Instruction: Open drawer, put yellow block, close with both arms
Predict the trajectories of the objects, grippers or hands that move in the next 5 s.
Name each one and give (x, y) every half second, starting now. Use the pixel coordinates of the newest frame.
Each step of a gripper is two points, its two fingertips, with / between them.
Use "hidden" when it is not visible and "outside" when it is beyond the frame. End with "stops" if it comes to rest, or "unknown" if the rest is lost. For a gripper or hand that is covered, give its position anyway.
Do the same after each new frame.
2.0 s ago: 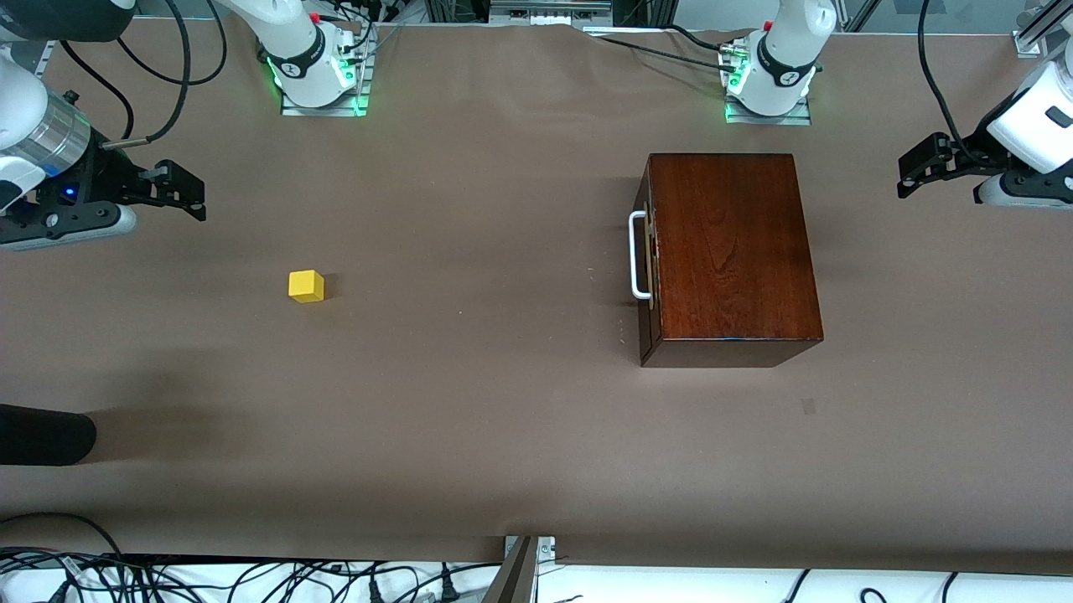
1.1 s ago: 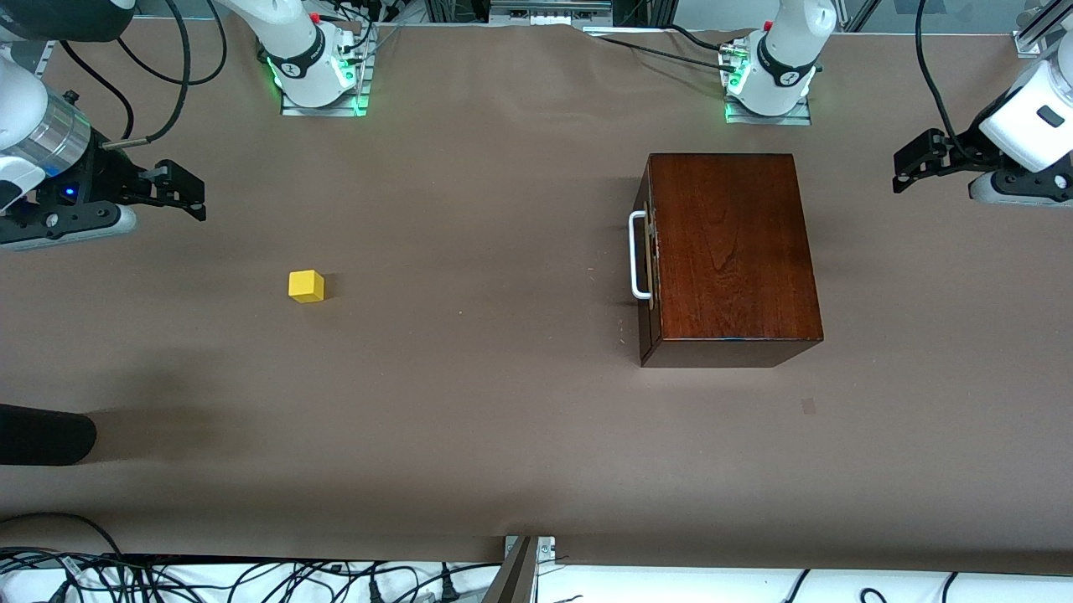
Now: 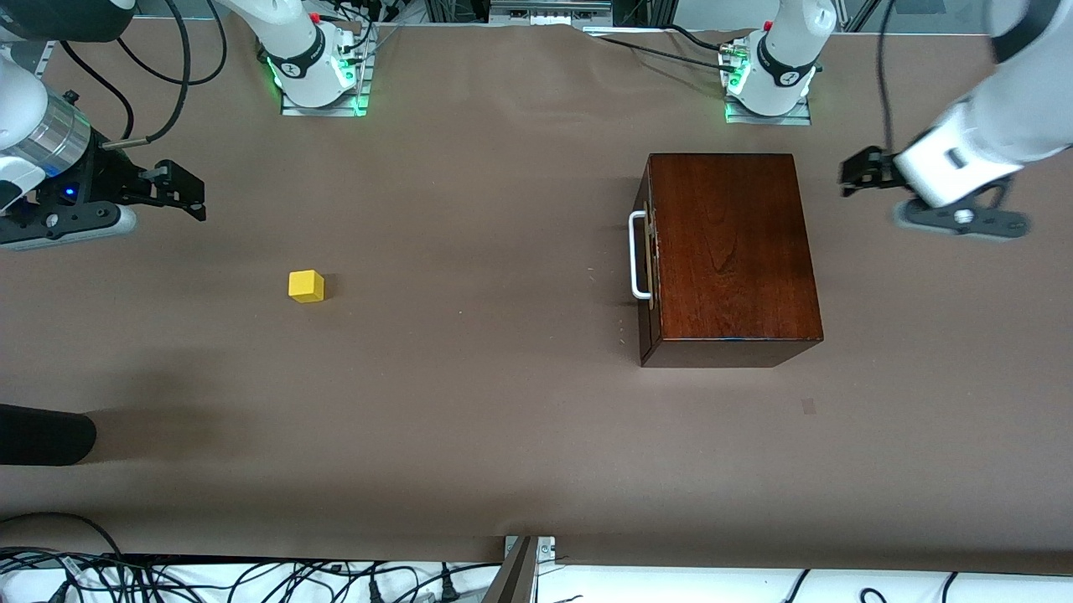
wooden drawer with white handle: (721, 258) (721, 258) (721, 258) (721, 258) (721, 258) (711, 258) (690, 258) (655, 258) stops
robot's left gripper: (844, 189)/(910, 199) (662, 227)/(721, 230) (592, 241)/(641, 240) (602, 255)/(648, 254) (597, 258)/(642, 256) (593, 261)/(637, 258) (561, 260)/(605, 256) (520, 251)/(566, 248) (524, 254)/(573, 251) (657, 246)/(720, 241) (830, 218)/(904, 224)
robot's right gripper: (132, 226)/(200, 215) (133, 226)/(200, 216) (133, 226)/(200, 216) (133, 227)/(201, 216) (133, 227)/(201, 216) (134, 229)/(201, 219) (130, 233)/(196, 224) (174, 253)/(234, 247) (207, 266)/(262, 262) (244, 282)/(293, 279) (273, 295)/(318, 292)

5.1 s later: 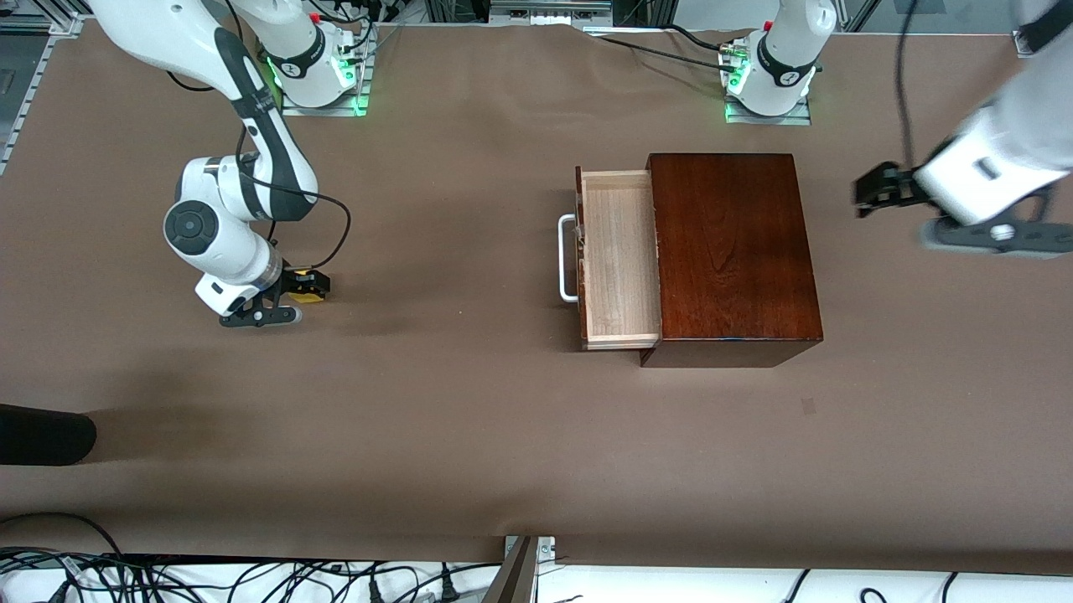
yellow block: (305, 286) (307, 288) (320, 288) (399, 271) (521, 236) (596, 211) (608, 213) (603, 234) (603, 242) stops
robot's left gripper: (861, 209)/(936, 215) (898, 217)/(970, 218) (884, 212)/(953, 213) (880, 211)/(949, 213) (873, 211)/(942, 213) (858, 208)/(927, 212) (857, 208)/(926, 212) (855, 207)/(925, 212) (854, 209)/(923, 214) (854, 209)/(924, 214) (844, 207)/(913, 213)
robot's right gripper: (276, 297)/(320, 293) (284, 292)/(325, 289) (308, 289)/(333, 286) (360, 291)/(389, 280) (511, 246)/(530, 223) (598, 220)/(605, 195) (610, 225)/(609, 201) (605, 247)/(603, 224) (603, 259)/(600, 228) (593, 269)/(594, 226) (454, 302)/(483, 251)

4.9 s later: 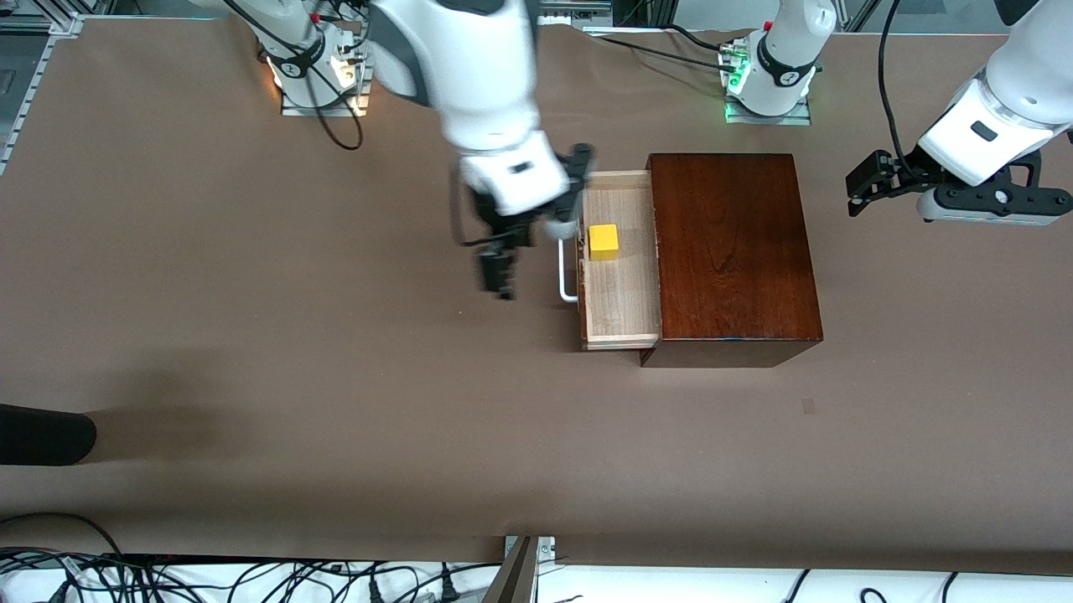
yellow block: (604, 243) (604, 243) (604, 243) (604, 243) (604, 243) (604, 243) (622, 240) (630, 241) (632, 243) hidden hidden
wooden drawer with white handle: (650, 258) (650, 258) (650, 258) (650, 258) (650, 258) (650, 258) (659, 255) (667, 255) (678, 257) (706, 258) (721, 258)
robot's left gripper: (853, 209)/(922, 214) (772, 168)/(835, 183) (648, 159)/(695, 193) (523, 181)/(557, 222) (531, 217)/(547, 263) (542, 226)/(543, 271) (586, 210)/(580, 257) (596, 213)/(592, 261) (603, 215)/(600, 263) (626, 219)/(624, 266) (645, 225)/(644, 273)
robot's right gripper: (504, 297)/(524, 248) (332, 306)/(382, 254) (196, 260)/(261, 229) (135, 237)/(201, 221) (136, 233)/(202, 219) (129, 233)/(196, 219) stops

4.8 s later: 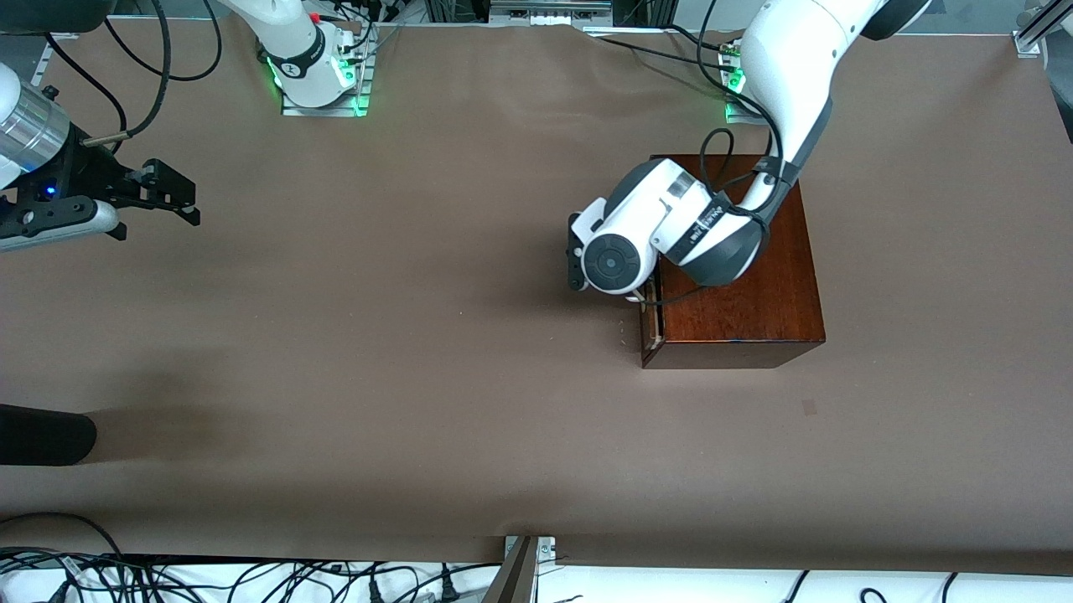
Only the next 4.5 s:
robot's left gripper: (638, 223)/(637, 271) (648, 226)/(647, 273) (625, 233)/(642, 280) (630, 268)/(665, 313) (722, 321)/(779, 357) (818, 318)/(897, 331) (853, 306)/(924, 306) (857, 228)/(929, 231) (864, 230)/(936, 232) (908, 210)/(980, 209)

